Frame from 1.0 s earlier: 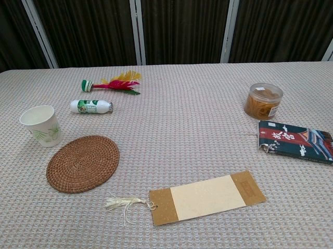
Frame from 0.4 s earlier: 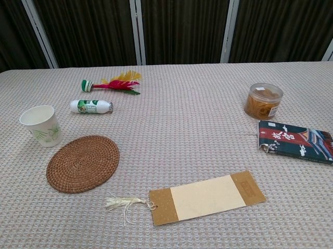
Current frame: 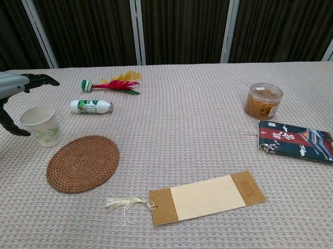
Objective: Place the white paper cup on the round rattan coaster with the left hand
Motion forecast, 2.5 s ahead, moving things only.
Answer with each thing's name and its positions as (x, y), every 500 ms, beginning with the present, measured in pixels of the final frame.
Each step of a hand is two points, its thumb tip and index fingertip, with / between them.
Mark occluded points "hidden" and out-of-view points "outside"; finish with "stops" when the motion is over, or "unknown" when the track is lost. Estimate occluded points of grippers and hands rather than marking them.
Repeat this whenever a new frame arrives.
white paper cup: (42, 126) (42, 126) (48, 110) (70, 130) (80, 144) (80, 144)
left hand: (30, 134)/(59, 85) (41, 137)/(55, 114) (46, 121)/(58, 97) (64, 143)/(84, 115) (61, 148)/(90, 107) (30, 117)/(58, 53)

